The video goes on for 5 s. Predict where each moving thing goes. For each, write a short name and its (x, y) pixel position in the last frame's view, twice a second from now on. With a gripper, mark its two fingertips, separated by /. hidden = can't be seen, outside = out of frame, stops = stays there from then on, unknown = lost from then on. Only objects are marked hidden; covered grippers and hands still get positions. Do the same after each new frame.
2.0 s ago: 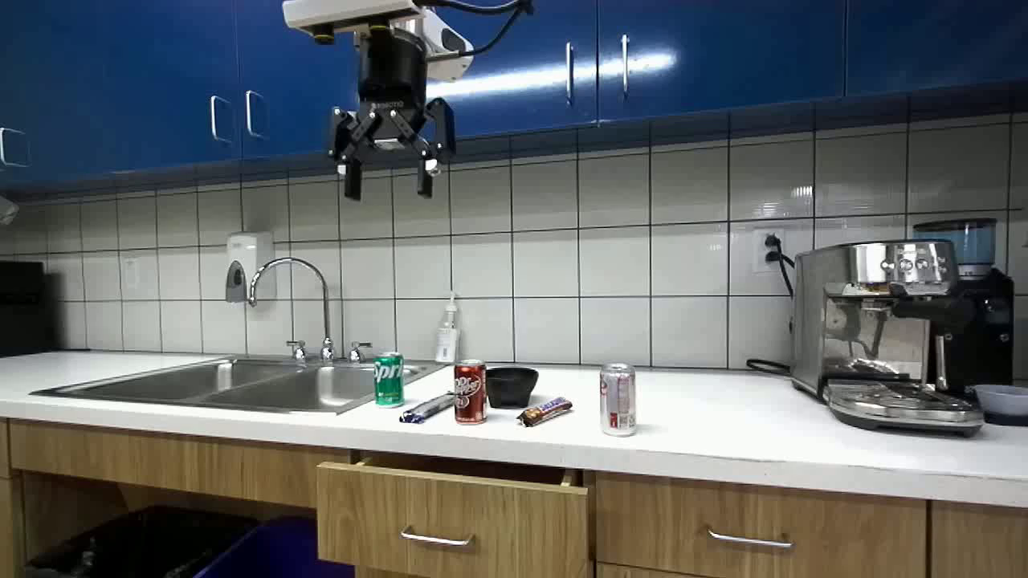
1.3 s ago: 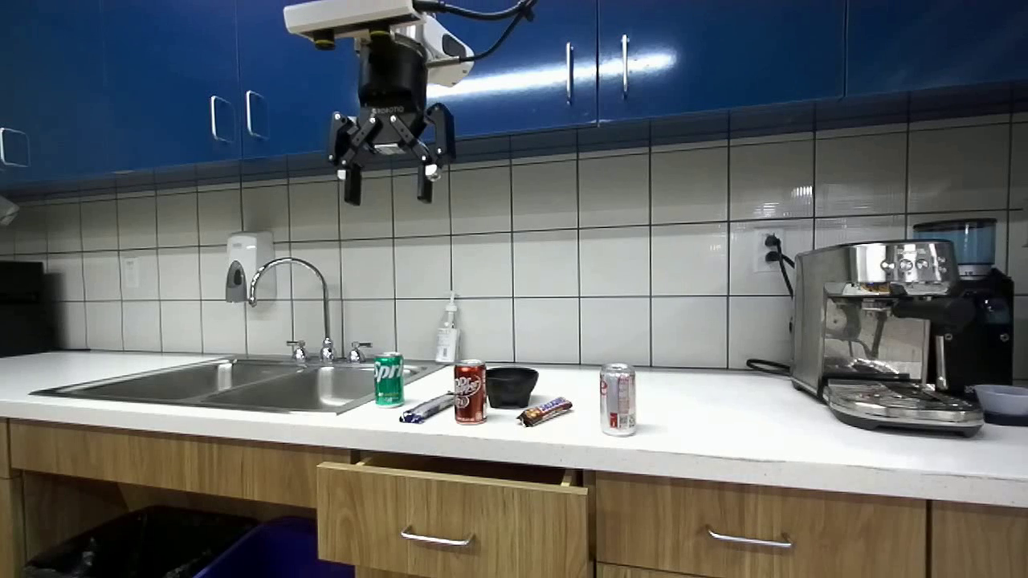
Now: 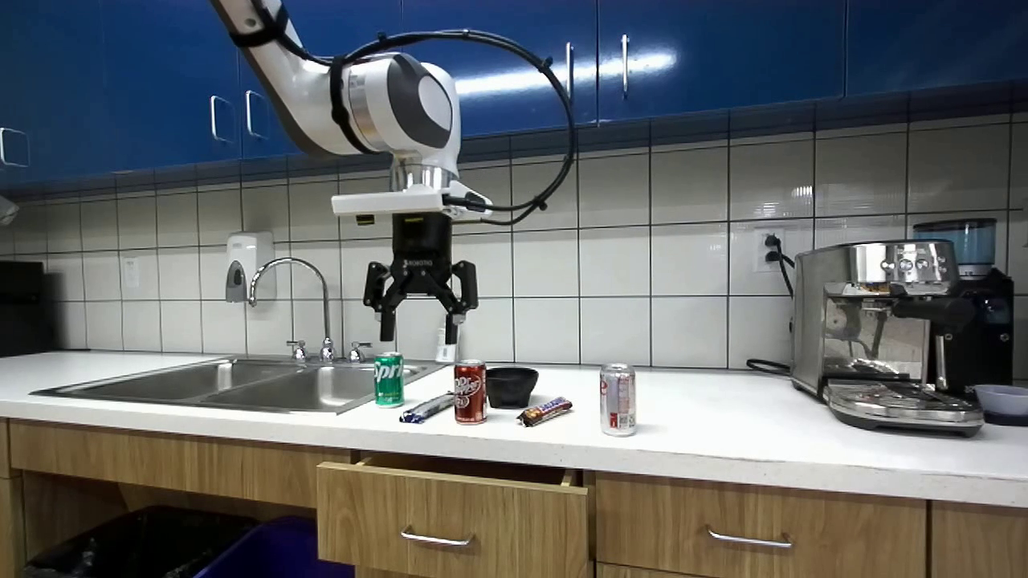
gripper: (451, 344)/(390, 342) (454, 375)/(394, 372) (455, 374)/(394, 370) (458, 399)/(400, 395) (459, 438)/(404, 435) (459, 446)/(404, 445) (460, 452)/(405, 453) (463, 459)/(409, 459) (467, 463)/(415, 462) (469, 467)/(419, 464) (472, 471)/(422, 468)

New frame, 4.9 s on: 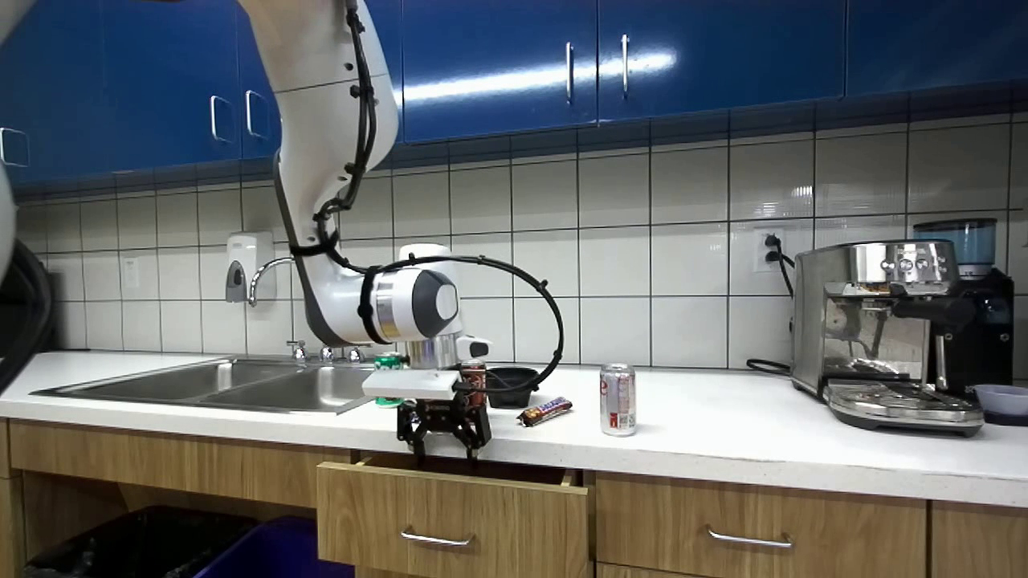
wooden drawer with metal handle: (451, 519) (451, 519) (450, 519) (448, 520) (448, 520) (443, 522) (435, 525) stops
gripper: (471, 470)/(421, 467) (472, 478)/(422, 476) (467, 482)/(416, 479) (466, 483)/(414, 480) (464, 484)/(413, 481) (459, 490)/(406, 487) (449, 496)/(395, 493) (432, 497)/(376, 494) (425, 490)/(369, 487) (437, 462)/(384, 459) (443, 476)/(389, 472)

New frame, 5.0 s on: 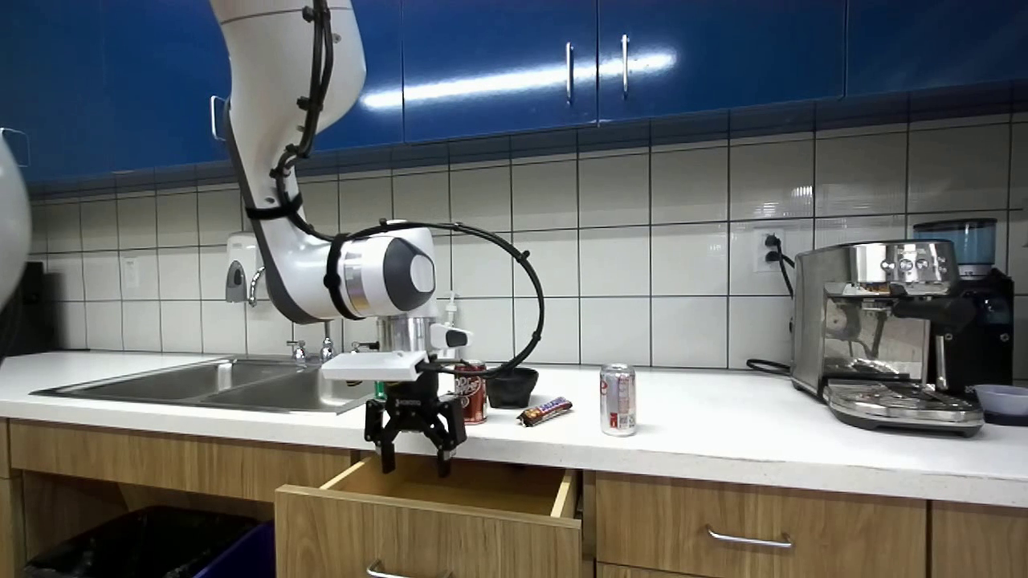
gripper: (443, 476)/(389, 472) (442, 502)/(387, 499) (443, 503)/(387, 500) (446, 496)/(390, 493) (447, 502)/(391, 500) (449, 506)/(392, 504) (453, 506)/(397, 503) (451, 508)/(395, 506) (449, 509)/(393, 507) (445, 514)/(388, 512) (439, 522)/(380, 519)

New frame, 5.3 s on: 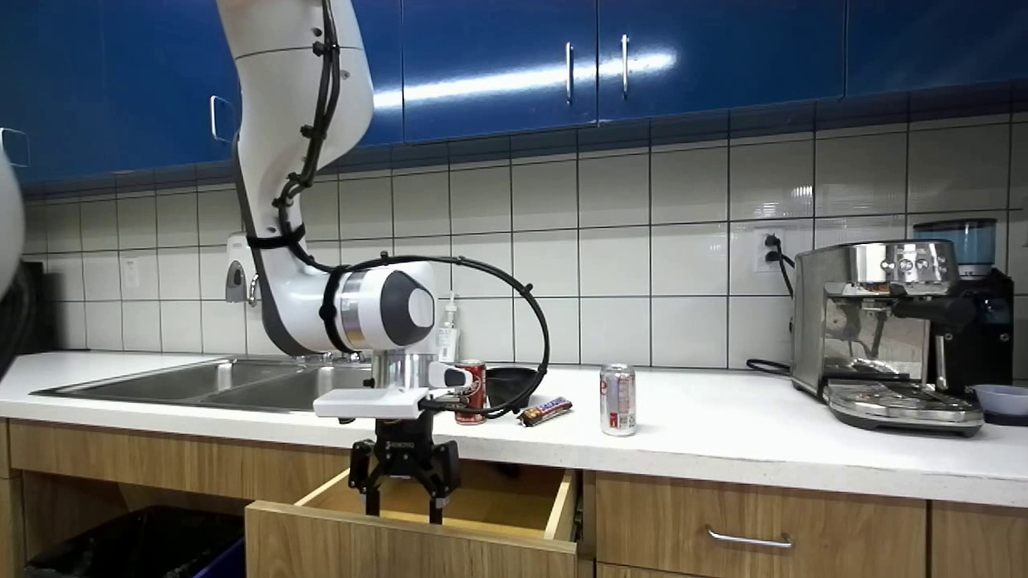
gripper: (434, 527)/(373, 524) (428, 521)/(367, 518) (431, 491)/(371, 488) (444, 456)/(387, 454) (451, 432)/(396, 431) (457, 410)/(403, 409) (466, 393)/(414, 393) (474, 366)/(424, 367) (473, 342)/(425, 345) (460, 324)/(414, 328) (442, 309)/(398, 313)

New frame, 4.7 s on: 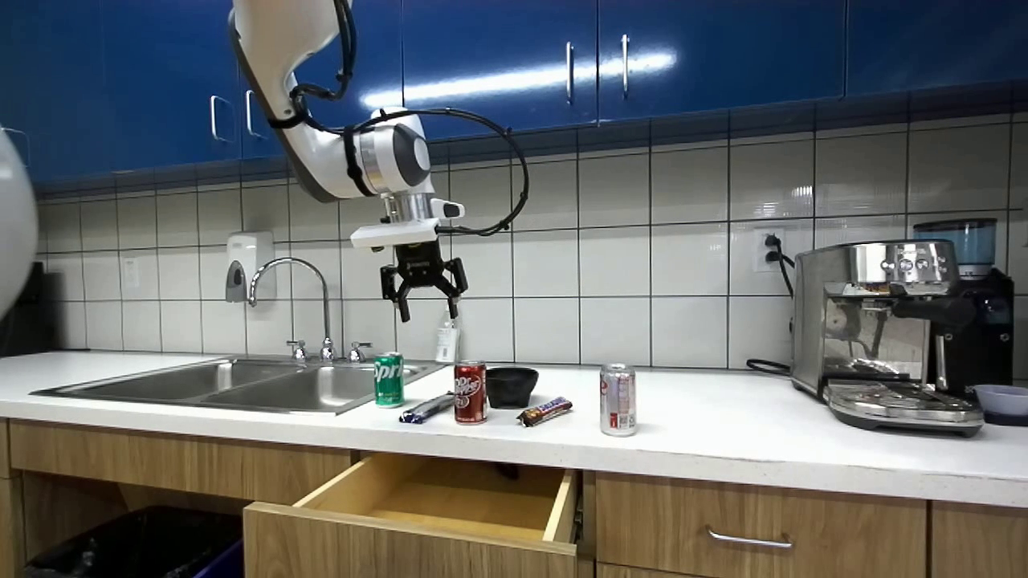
gripper: (454, 318)/(408, 322) (438, 310)/(395, 314) (428, 311)/(384, 315) (428, 312)/(384, 315) (428, 312)/(384, 316) (420, 319)/(377, 324) (416, 324)/(373, 329) (415, 334)/(373, 337) (411, 340)/(370, 343) (411, 348)/(369, 350) (410, 354)/(369, 355)

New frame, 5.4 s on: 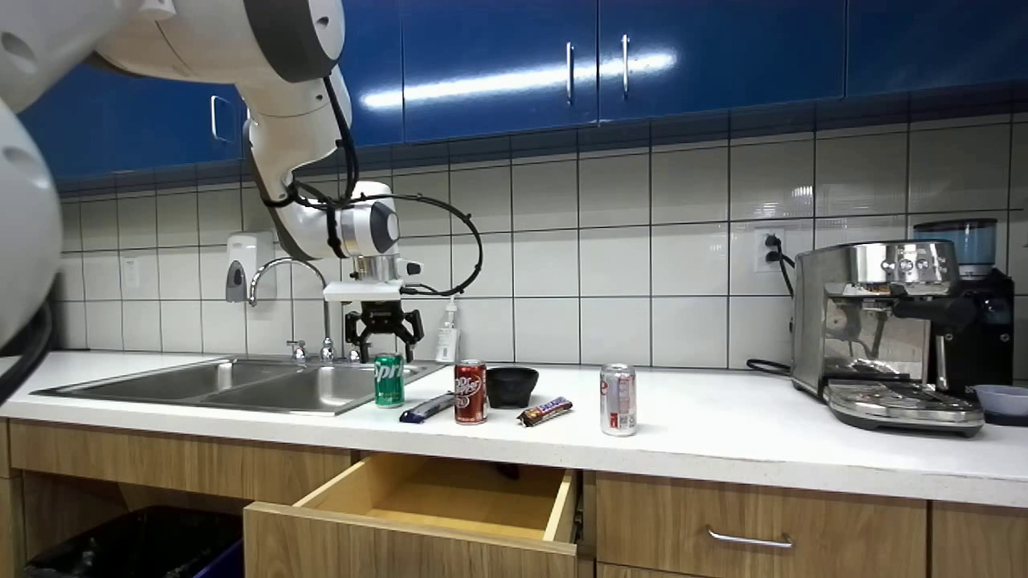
green Sprite can: (389, 379) (389, 379) (389, 379) (389, 379) (388, 374) (387, 367) (386, 364) (385, 364) (384, 363) (373, 366) (365, 369)
gripper: (409, 361)/(367, 362) (408, 363)/(366, 365) (409, 365)/(368, 367) (407, 370)/(373, 371) (404, 371)/(376, 372) (403, 363)/(375, 364) (401, 347)/(373, 349) (397, 342)/(367, 344) (401, 350)/(370, 353) (394, 355)/(360, 358) (380, 362)/(345, 364)

